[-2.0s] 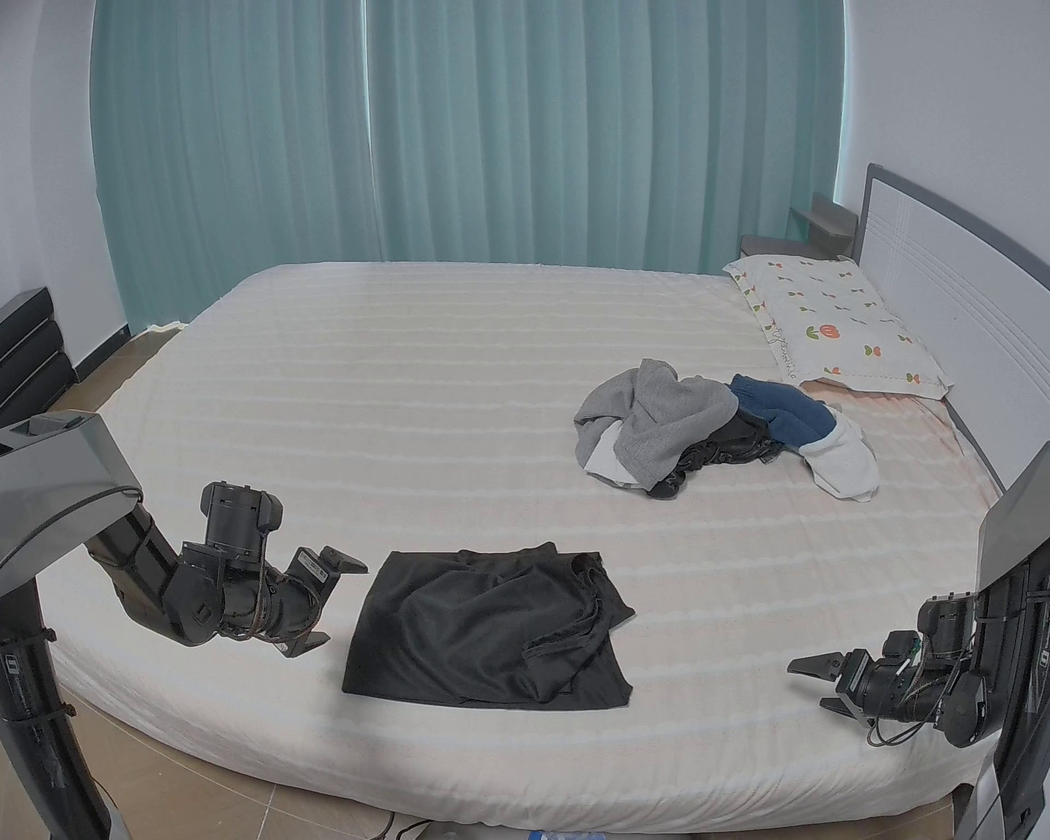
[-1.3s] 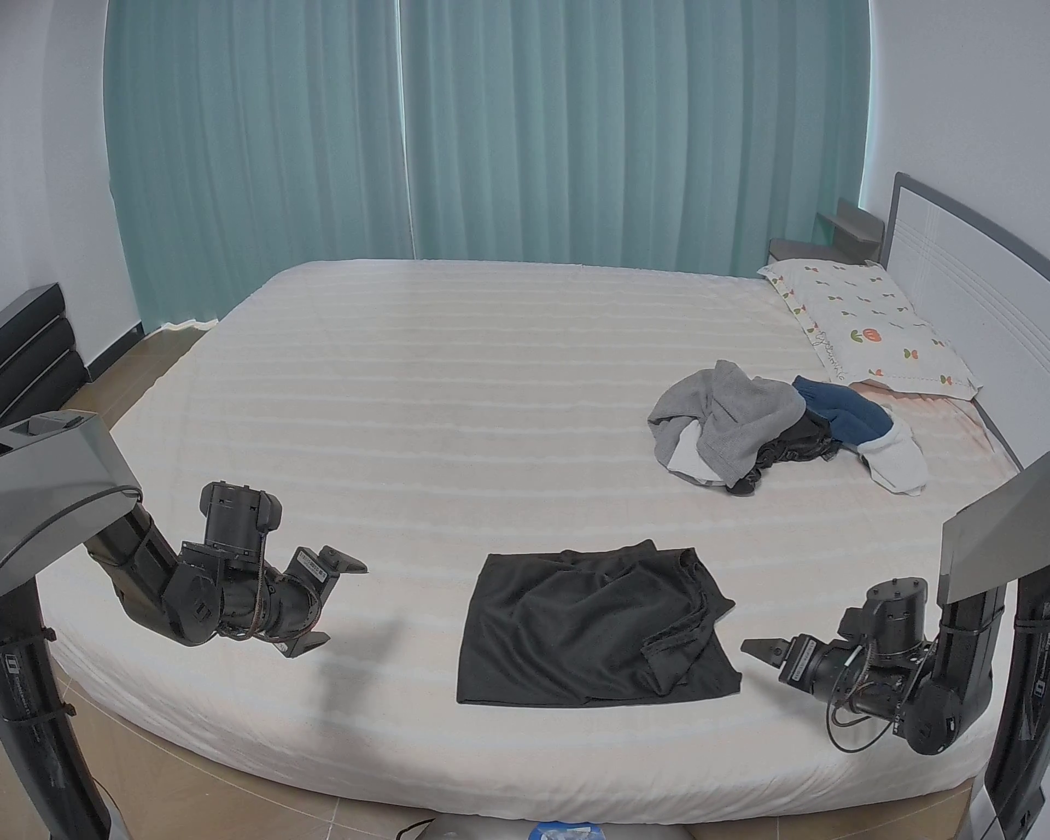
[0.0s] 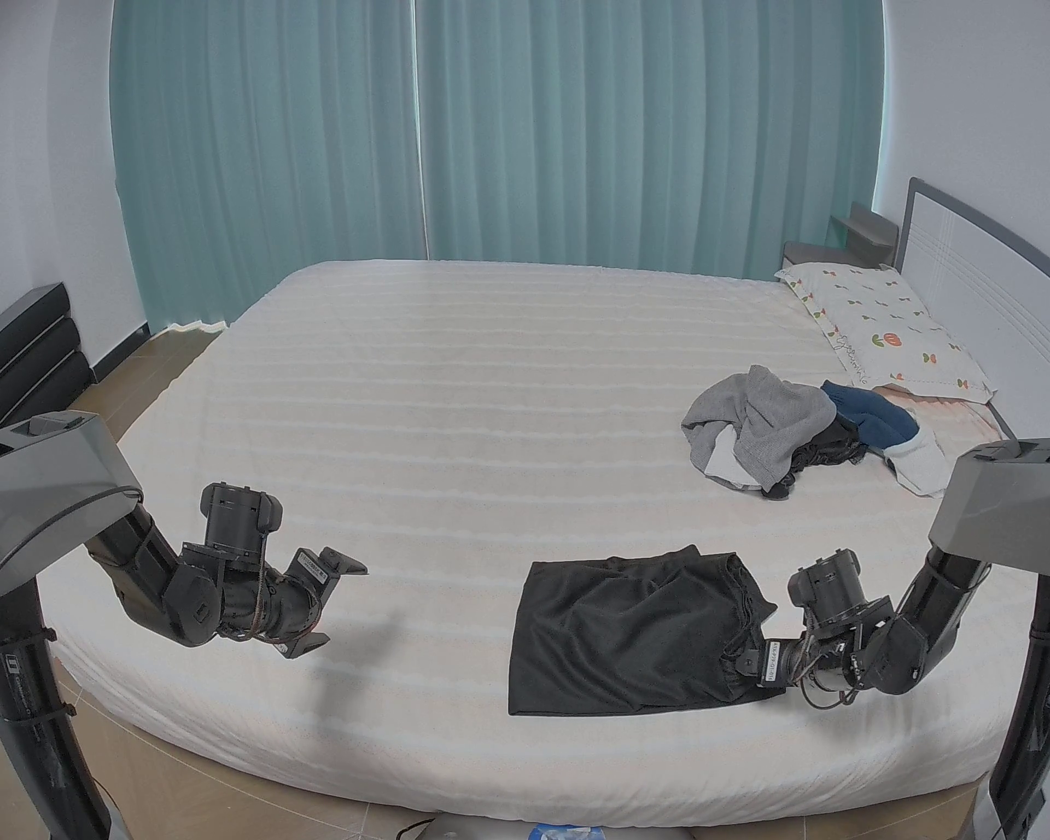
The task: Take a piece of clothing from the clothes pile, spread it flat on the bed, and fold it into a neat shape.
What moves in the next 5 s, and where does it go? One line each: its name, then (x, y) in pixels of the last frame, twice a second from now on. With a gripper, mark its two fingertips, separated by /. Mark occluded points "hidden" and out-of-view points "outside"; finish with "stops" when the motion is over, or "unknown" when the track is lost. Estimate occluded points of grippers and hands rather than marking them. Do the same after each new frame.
robot's right gripper: (743, 654)/(812, 657) (791, 653)/(854, 661) (749, 559)/(803, 588) (691, 541)/(742, 578) (721, 561)/(724, 563) (752, 552)/(755, 554) (749, 549)/(768, 568) (750, 612)/(796, 646) (749, 630)/(792, 657) (738, 630)/(777, 657) (774, 658)/(776, 659)

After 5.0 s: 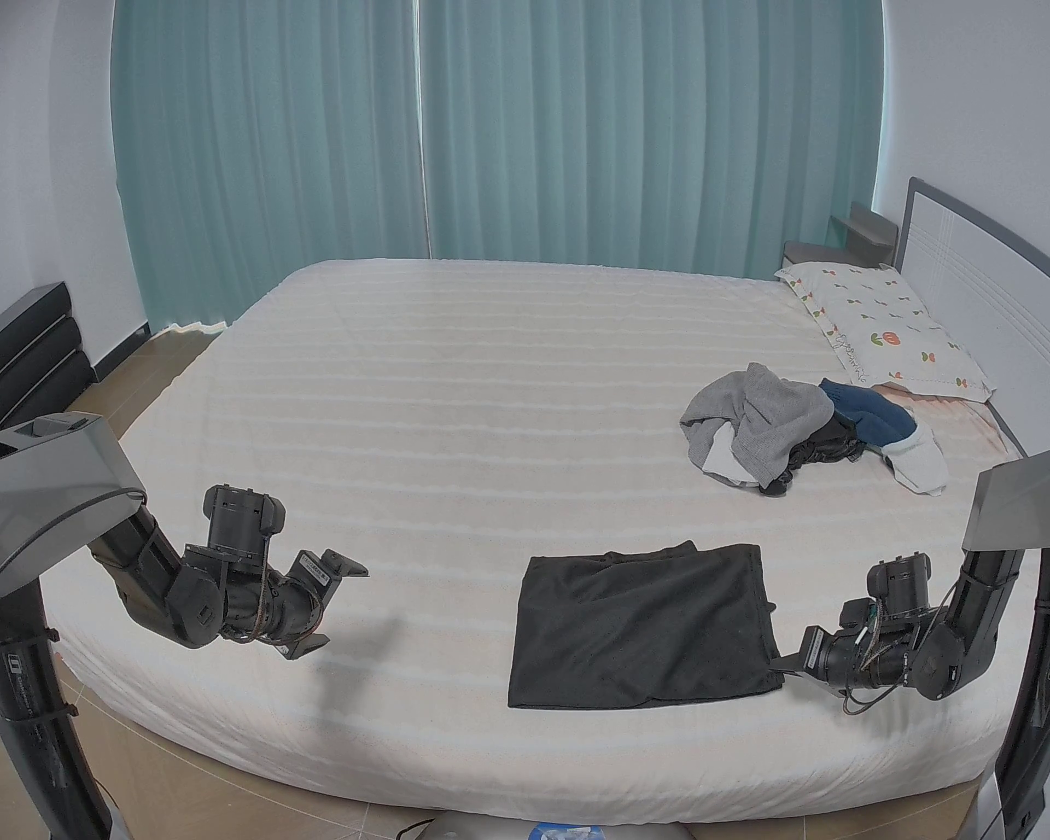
black folded garment: (643, 628) (653, 630) (653, 630) (653, 630) (654, 638) (656, 650) (656, 650) (658, 649) (660, 648) (658, 642) (655, 627)
robot's right gripper: (774, 658)/(776, 659) (794, 666)/(796, 667) (774, 635)/(815, 663) (760, 576)/(800, 610) (735, 536)/(769, 580) (746, 532)/(780, 576) (745, 547)/(766, 573) (772, 554)/(774, 557) (773, 557)/(775, 559) (773, 556)/(774, 559) (769, 536)/(771, 539)

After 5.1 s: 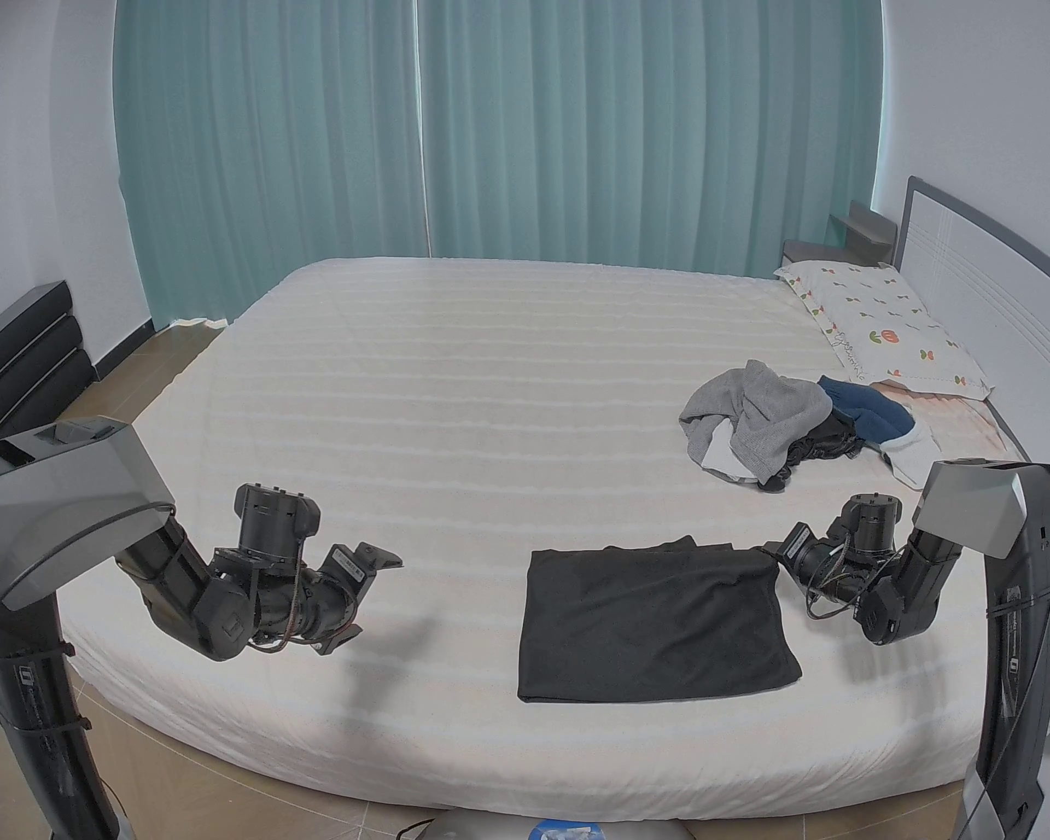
robot's left gripper: (359, 629)/(398, 565) (425, 570)/(476, 519) (512, 576)/(570, 538) (518, 575)/(575, 539) (536, 560)/(553, 549) (522, 546)/(525, 544) (519, 549)/(522, 547) (502, 562)/(542, 534) (479, 565)/(527, 517) (435, 638)/(490, 589) (434, 644)/(486, 590)
robot's right gripper: (768, 540)/(770, 542) (766, 542)/(767, 545) (762, 537)/(764, 540) (759, 543)/(760, 545) (759, 543)/(760, 546) (761, 535)/(762, 537) (761, 528)/(762, 530) (749, 515)/(768, 543) (763, 506)/(791, 545) (774, 607)/(811, 636) (762, 661)/(786, 671)

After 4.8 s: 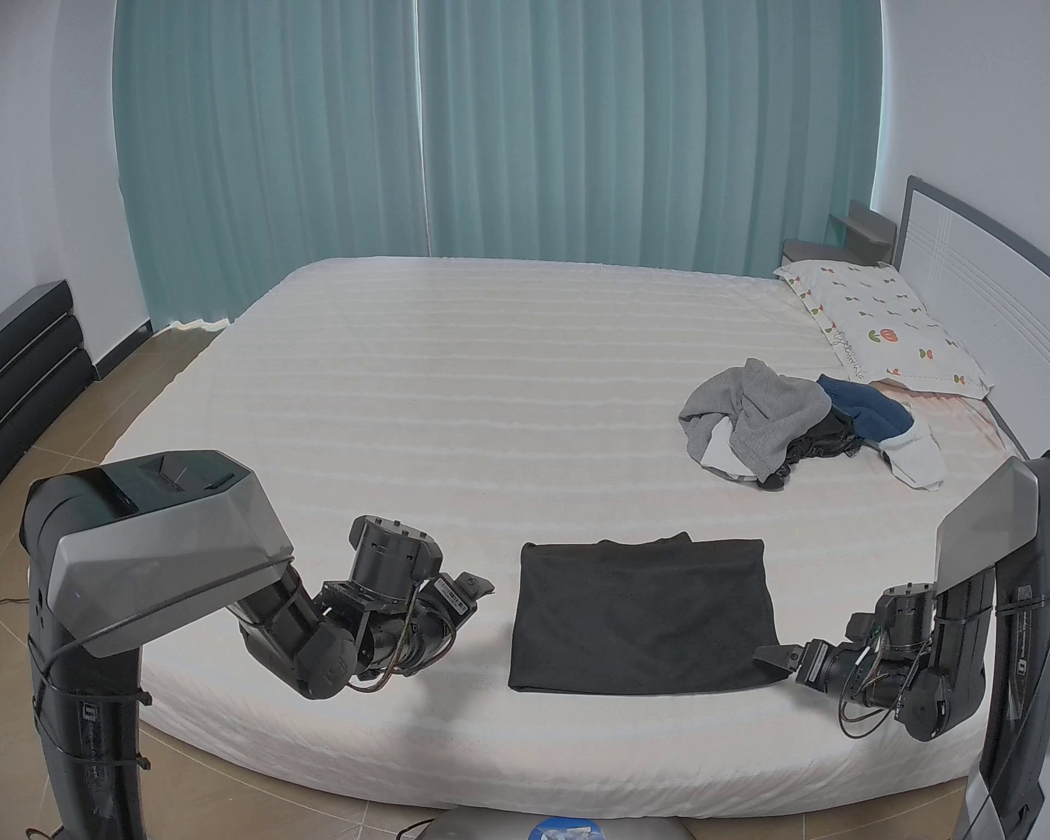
black folded garment: (645, 617) (648, 617) (632, 619) (615, 620) (602, 623) (599, 627) stops
robot's left gripper: (436, 643)/(487, 589) (434, 645)/(486, 591) (434, 643)/(486, 589) (442, 641)/(490, 582) (435, 635)/(494, 592) (445, 615)/(505, 584) (453, 622)/(514, 595) (472, 612)/(476, 611) (467, 605)/(470, 603) (470, 613)/(473, 611) (453, 612)/(514, 586)
robot's right gripper: (760, 645)/(802, 665) (778, 671)/(781, 672) (763, 659)/(797, 674) (795, 609)/(828, 644) (792, 612)/(824, 648) (779, 633)/(812, 667) stops

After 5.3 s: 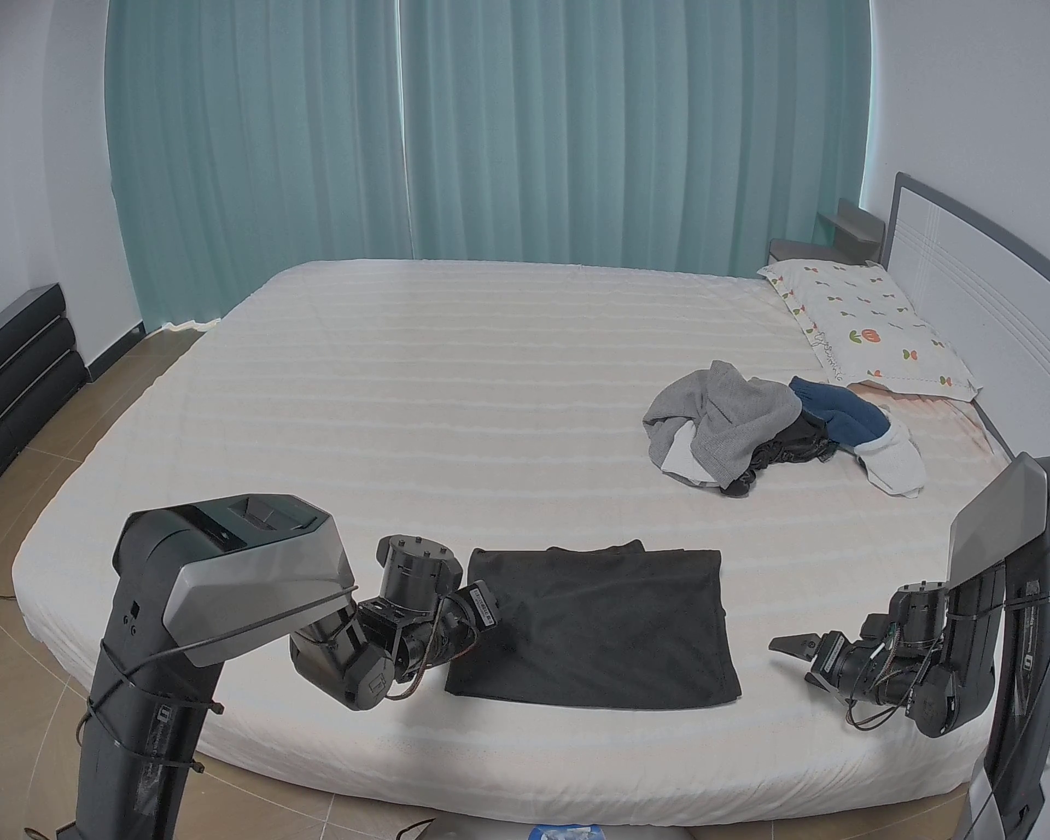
robot's left gripper: (475, 605)/(490, 598) (477, 606)/(481, 605) (478, 612)/(482, 610) (477, 612)/(481, 610) (472, 614)/(476, 612) (468, 614)/(472, 612) (468, 614)/(471, 612) (468, 614)/(471, 612) (467, 619)/(471, 617) (462, 624)/(474, 618) (438, 635)/(498, 600)
robot's right gripper: (774, 637)/(808, 671) (774, 638)/(808, 671) (774, 637)/(808, 670) (774, 637)/(808, 670) (765, 634)/(799, 669) (742, 623)/(776, 661) (734, 614)/(767, 657) stops

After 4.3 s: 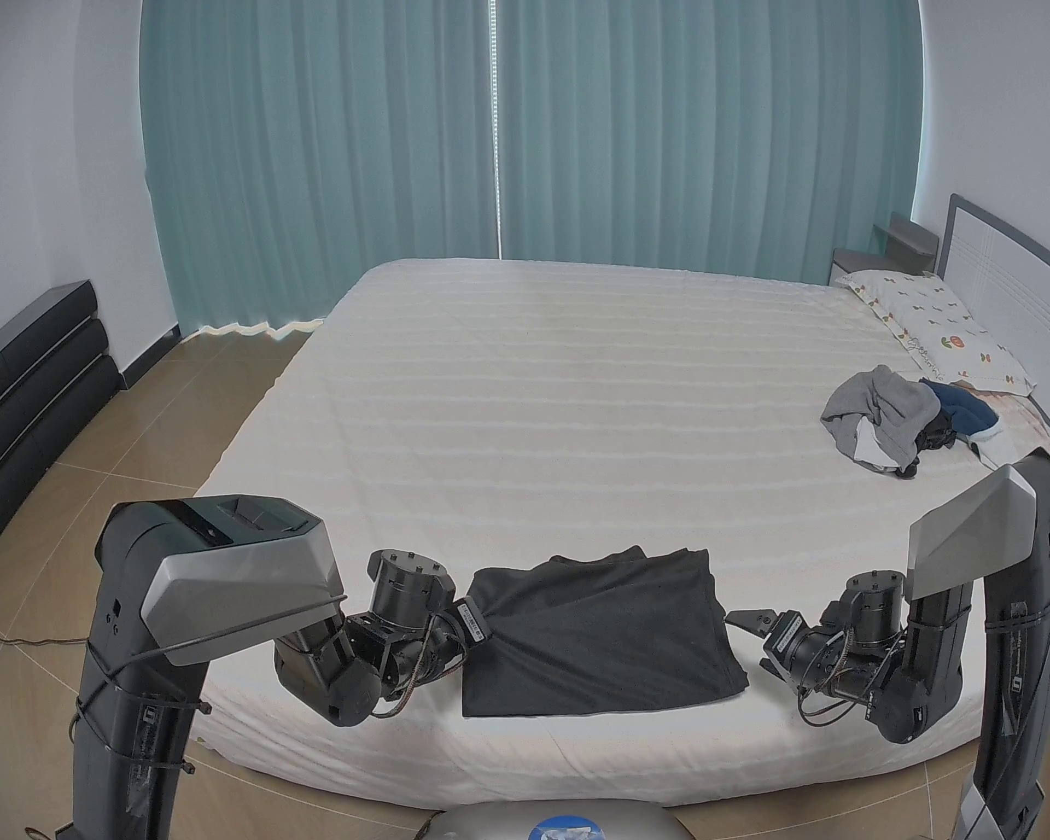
robot's left gripper: (467, 621)/(471, 619) (438, 636)/(499, 605) (426, 614)/(484, 574) (377, 535)/(443, 498) (288, 451)/(369, 412) (80, 442)/(160, 403) outside/(52, 563) outside outside outside outside/(43, 689)
robot's right gripper: (732, 610)/(764, 654) (732, 610)/(764, 654) (746, 594)/(780, 636) (806, 542)/(848, 582) (905, 505)/(949, 542) (1029, 532)/outside (1048, 616)/outside outside outside outside (1008, 672)/outside

